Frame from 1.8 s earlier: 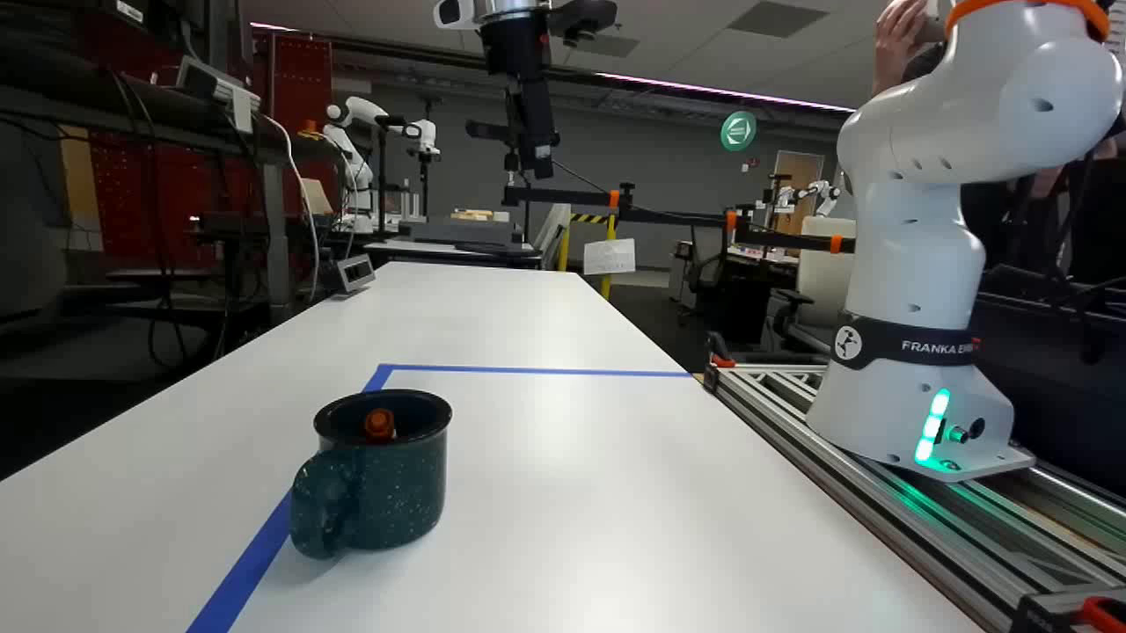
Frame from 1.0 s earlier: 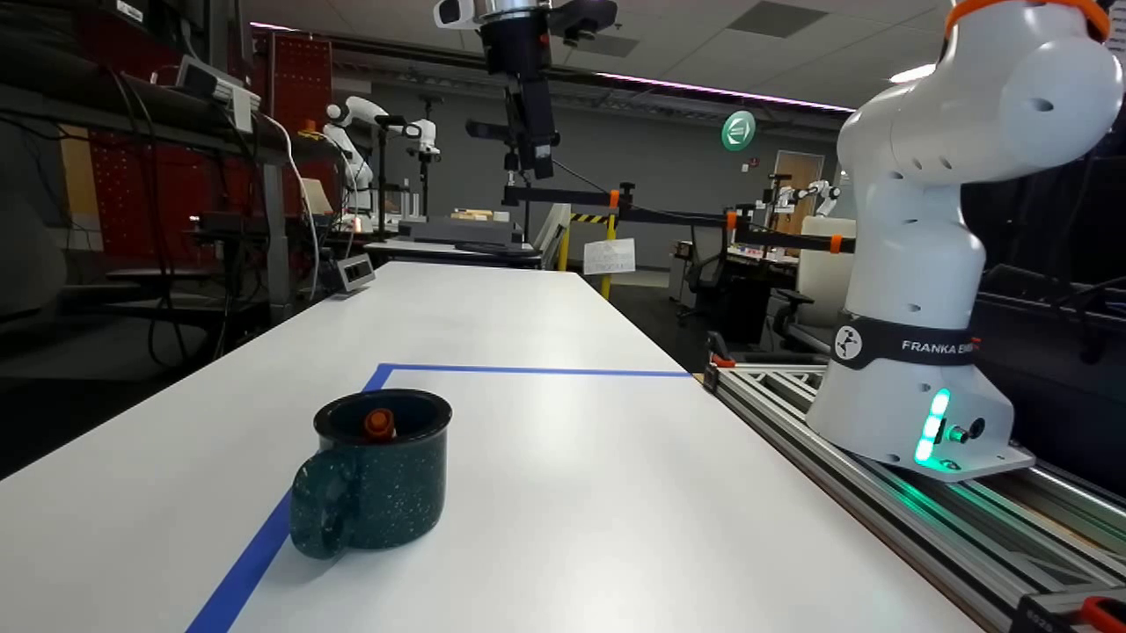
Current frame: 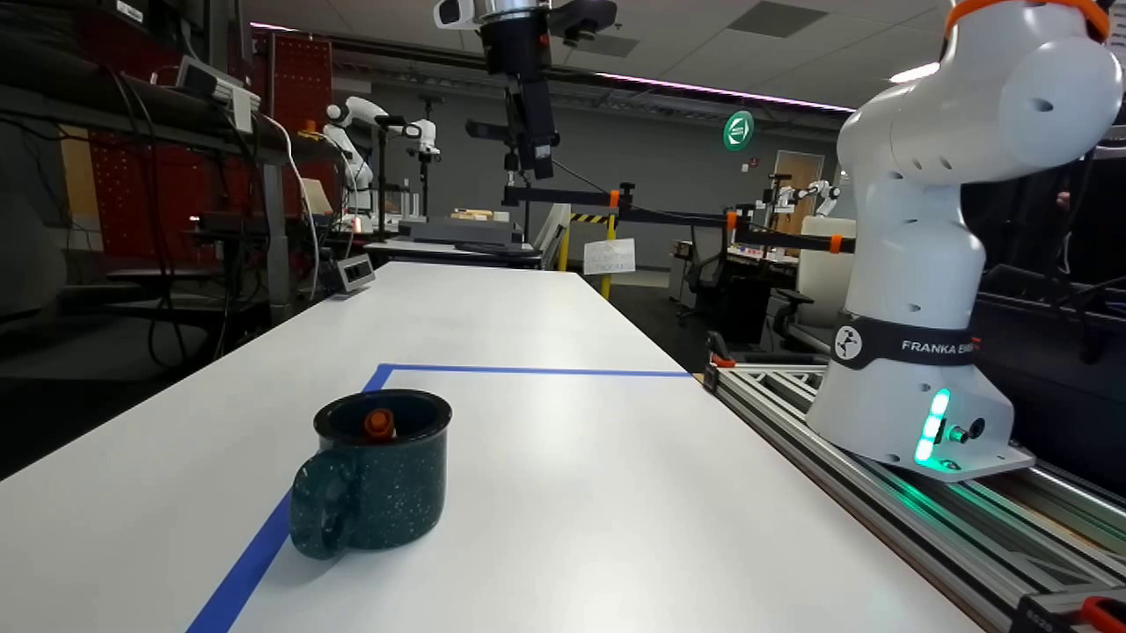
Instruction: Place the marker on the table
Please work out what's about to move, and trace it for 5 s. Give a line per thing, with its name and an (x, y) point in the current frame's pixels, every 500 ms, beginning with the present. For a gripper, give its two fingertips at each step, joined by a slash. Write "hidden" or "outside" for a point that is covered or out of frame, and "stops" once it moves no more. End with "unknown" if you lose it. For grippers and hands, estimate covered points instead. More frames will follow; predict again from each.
gripper: (529, 169)/(544, 179) (529, 169)/(544, 179) (529, 169)/(544, 179) (529, 169)/(544, 179) (529, 169)/(544, 179) (519, 195)/(523, 204) (475, 281)/(453, 284) (475, 279)/(452, 282) (432, 295)/(398, 286) (406, 314)/(408, 305) (415, 312)/(453, 308)

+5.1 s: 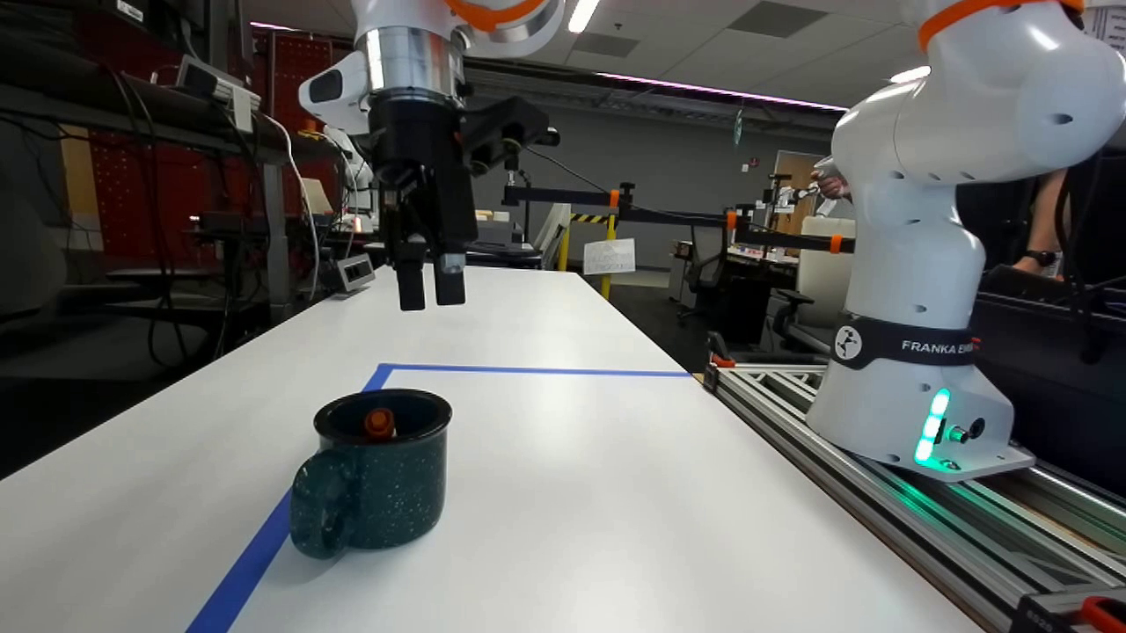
gripper: (415, 312)/(453, 308) (403, 316)/(463, 314) (366, 339)/(453, 339) (310, 377)/(417, 379) (299, 383)/(414, 380) (354, 386)/(431, 378) (370, 385)/(425, 380) (378, 404)/(434, 397) (373, 418)/(433, 411) (358, 436)/(413, 430) (357, 455)/(393, 450)

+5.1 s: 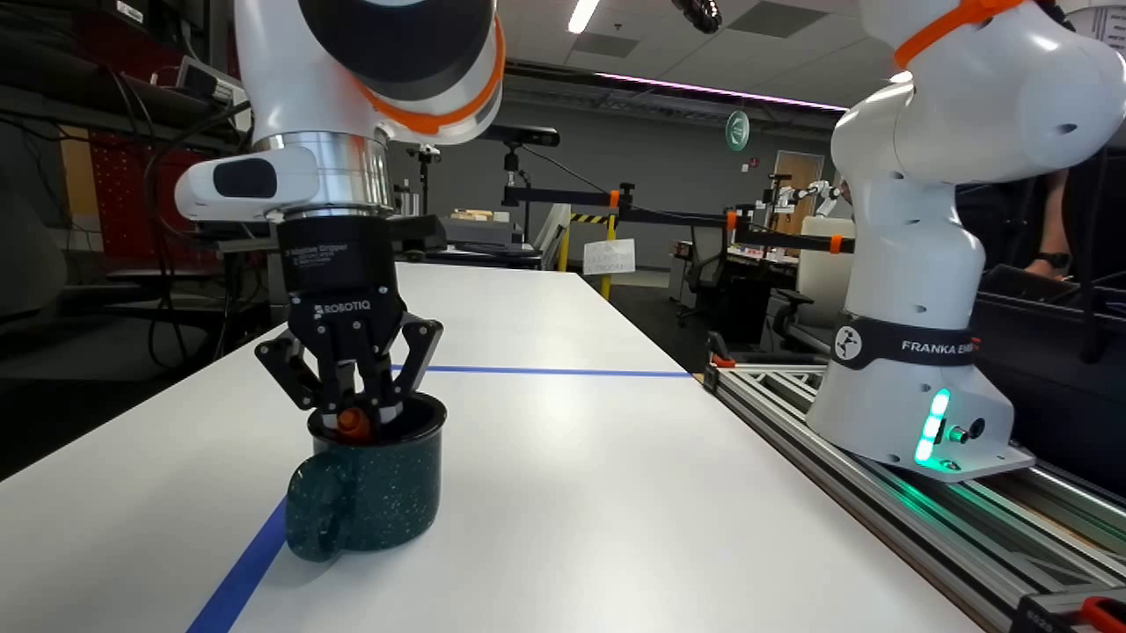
brown Expo marker: (369, 455) (403, 392) (437, 329) (468, 314) (496, 397) (503, 480) (481, 545) (475, 568) stops
gripper: (361, 456)/(385, 453) (338, 401)/(363, 399) (386, 287)/(413, 285) (475, 329)/(501, 324) (522, 412)/(547, 405) (495, 503)/(521, 494) (469, 567)/(495, 558) (431, 581)/(513, 554) (387, 532)/(523, 498) (422, 379)/(554, 363) (419, 287)/(544, 284)

